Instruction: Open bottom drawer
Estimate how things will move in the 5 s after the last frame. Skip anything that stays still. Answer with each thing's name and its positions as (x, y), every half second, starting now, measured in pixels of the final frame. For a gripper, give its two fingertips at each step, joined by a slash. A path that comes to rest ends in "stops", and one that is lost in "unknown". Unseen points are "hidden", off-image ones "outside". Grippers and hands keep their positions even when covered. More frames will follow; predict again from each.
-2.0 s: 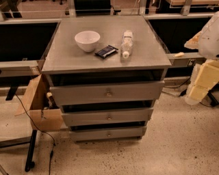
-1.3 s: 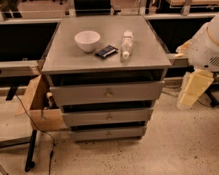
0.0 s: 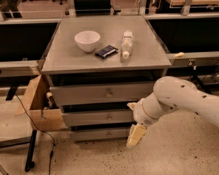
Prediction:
robot gripper with yellow fingers: (127, 105)/(129, 146) (127, 106)/(129, 147) (129, 112)/(127, 147) (130, 123)/(125, 151) (128, 130)/(123, 154) (127, 133)/(121, 157) (127, 133)/(120, 157) (126, 131)/(119, 154) (124, 128)/(117, 151) (123, 126)/(115, 148) (122, 125)/(113, 148)

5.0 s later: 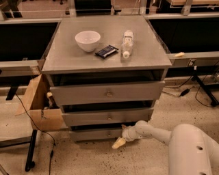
robot gripper with yellow fingers: (122, 125)/(113, 148) (121, 124)/(112, 146) (121, 124)/(112, 144) (120, 125)/(113, 138) (119, 126)/(116, 132) (119, 127)/(116, 133) (119, 127)/(117, 134) (119, 128)/(117, 135) (121, 128)/(116, 140) (123, 128)/(116, 149) (124, 130)/(117, 149)

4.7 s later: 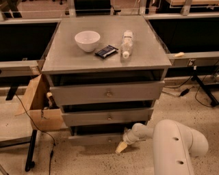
robot gripper with yellow fingers: (125, 129)/(117, 152) (124, 131)/(117, 148) (123, 133)/(119, 145) (122, 136)/(119, 143) (122, 136)/(120, 143) (122, 136)/(120, 143) (123, 134)/(121, 150) (126, 133)/(123, 159) (128, 134)/(127, 160) (129, 136)/(128, 156) (129, 138)/(129, 152)

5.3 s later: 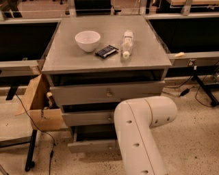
robot gripper with yellow fingers: (129, 138)/(129, 151) (130, 139)/(129, 150) (130, 139)/(129, 150) (130, 139)/(129, 150) (130, 139)/(129, 151) (130, 140)/(129, 151) (130, 140)/(129, 152) (129, 137)/(129, 155) (128, 134)/(127, 158) (128, 132)/(127, 159) (128, 131)/(128, 158)

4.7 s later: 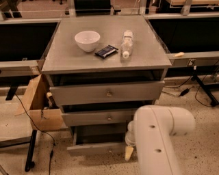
robot gripper with yellow fingers: (128, 132)/(127, 160) (128, 131)/(128, 157) (127, 132)/(129, 158) (127, 134)/(130, 159) (128, 133)/(132, 158) (128, 131)/(134, 157) (128, 131)/(134, 157) (129, 137)/(133, 155) (129, 139)/(132, 152) (130, 140)/(131, 150) (130, 140)/(131, 149)

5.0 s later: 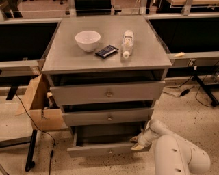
gray drawer with round knob: (109, 140) (109, 141) (109, 141) (109, 141) (109, 142) (109, 144) (109, 145) (109, 146) stops
robot gripper with yellow fingers: (130, 140)/(131, 149) (130, 141)/(132, 151) (131, 140)/(136, 158) (131, 139)/(139, 164) (130, 142)/(134, 164) (130, 145)/(133, 162) (130, 148)/(132, 160) (130, 151)/(131, 161) (130, 151)/(132, 164) (129, 152)/(132, 168) (129, 153)/(131, 166)

